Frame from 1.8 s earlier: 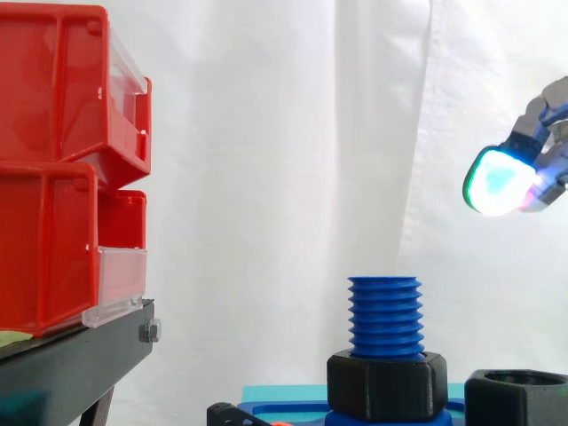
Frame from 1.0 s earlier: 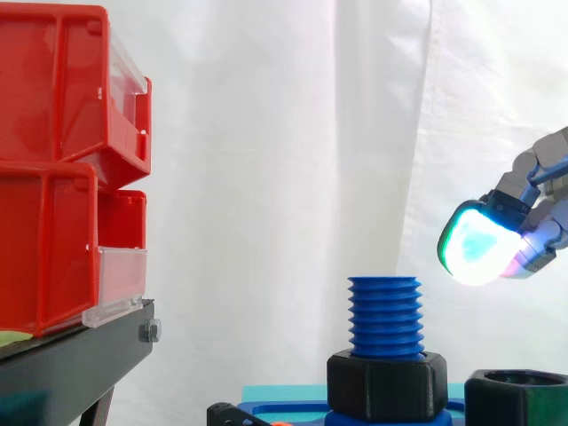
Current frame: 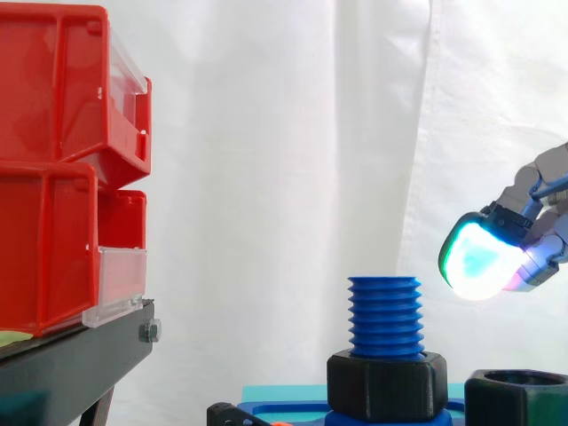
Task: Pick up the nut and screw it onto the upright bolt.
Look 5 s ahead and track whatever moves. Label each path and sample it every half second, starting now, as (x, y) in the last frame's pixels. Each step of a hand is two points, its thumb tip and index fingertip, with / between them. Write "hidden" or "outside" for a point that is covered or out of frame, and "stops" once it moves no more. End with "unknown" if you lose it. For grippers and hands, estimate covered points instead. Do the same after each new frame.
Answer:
robot hand with glowing fingertips: (566, 330)/(470, 290) (566, 356)/(466, 315) (566, 382)/(462, 339) (566, 380)/(464, 335) (566, 392)/(466, 349) (566, 398)/(471, 355) (566, 403)/(476, 359) (566, 407)/(481, 363) (566, 411)/(484, 367) (566, 420)/(499, 377) (566, 423)/(513, 385)

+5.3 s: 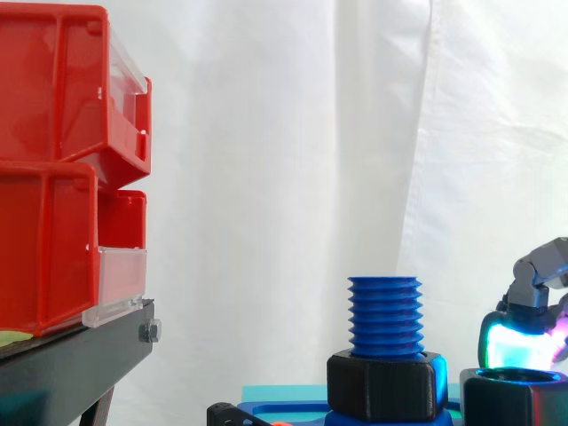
black hex nut: (517, 400) (517, 400) (517, 400) (517, 400) (517, 400) (517, 400) (518, 400) (519, 397) (501, 363) (457, 256) (413, 150)
robot hand with glowing fingertips: (566, 424)/(522, 389) (566, 397)/(480, 368) (550, 361)/(444, 340) (535, 349)/(435, 327) (547, 368)/(448, 345) (558, 386)/(462, 361) (564, 398)/(479, 372) (566, 402)/(490, 381) (547, 354)/(479, 349) (499, 235)/(440, 251) (450, 117)/(401, 152)

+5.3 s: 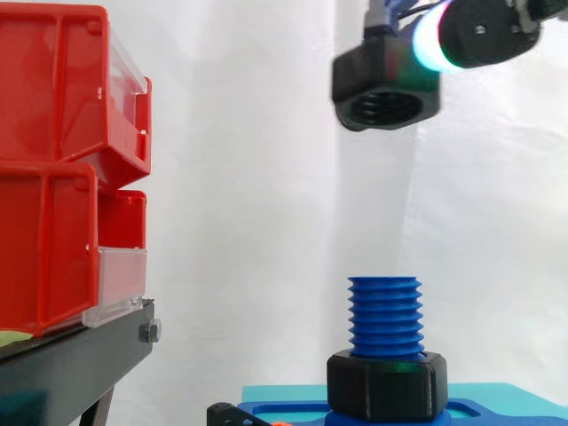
black hex nut: (386, 86) (367, 148) (366, 197) (375, 215) (359, 210) (369, 230) (373, 246) (370, 248) (373, 251) (382, 261) (382, 261)
robot hand with glowing fingertips: (422, 46)/(377, 93) (402, 118)/(357, 154) (401, 174)/(351, 204) (413, 192)/(355, 222) (399, 187)/(341, 217) (409, 214)/(349, 239) (415, 234)/(351, 260) (414, 237)/(349, 266) (417, 243)/(354, 278) (422, 259)/(366, 296) (424, 259)/(369, 294)

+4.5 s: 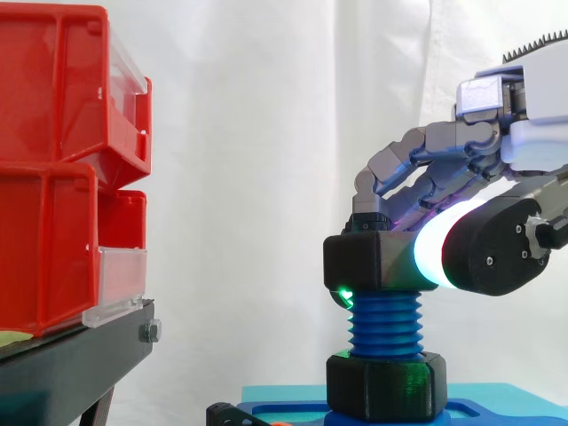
robot hand with glowing fingertips: (422, 259)/(366, 296) (424, 259)/(369, 294) (425, 259)/(360, 293) (429, 261)/(335, 291) (428, 239)/(331, 286) (405, 149)/(306, 227) (383, 58)/(282, 167) (383, 36)/(284, 170) (395, 81)/(302, 218) (393, 108)/(318, 237) (387, 127)/(334, 246)

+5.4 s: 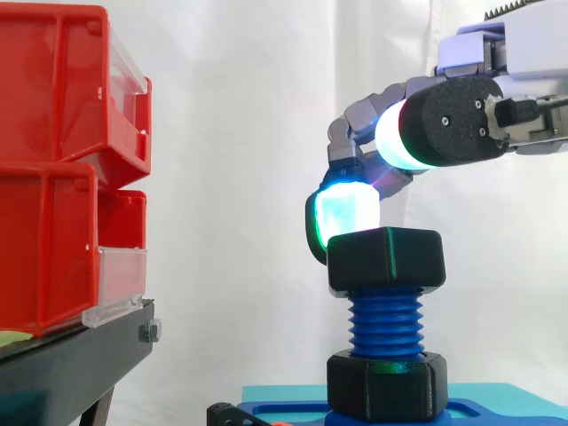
black hex nut: (386, 262) (384, 268) (381, 273) (381, 278) (383, 279) (386, 281) (386, 284) (385, 287) stops
robot hand with glowing fingertips: (382, 142)/(346, 254) (377, 122)/(324, 237) (371, 101)/(302, 220) (373, 99)/(293, 218) (386, 125)/(304, 238) (399, 151)/(315, 257) (404, 173)/(334, 272) (399, 190)/(365, 280) (390, 189)/(371, 280) (373, 123)/(307, 225) (371, 82)/(279, 197)

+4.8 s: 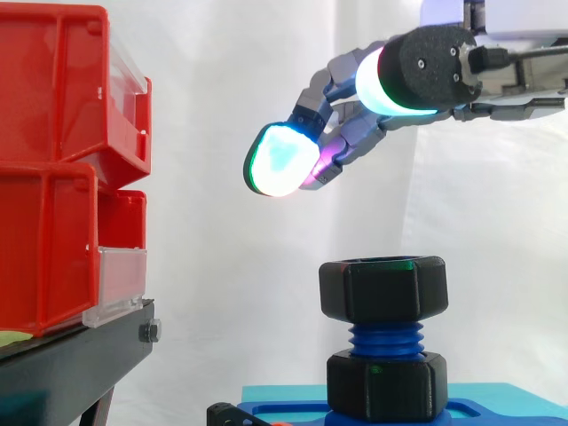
robot hand with glowing fingertips: (363, 84)/(275, 188) (383, 78)/(284, 210) (407, 131)/(309, 254) (416, 157)/(335, 274) (408, 154)/(364, 272) (410, 197)/(415, 282) (393, 146)/(357, 251) (365, 95)/(303, 215) (380, 125)/(297, 236) (392, 147)/(301, 258) (388, 131)/(301, 259)

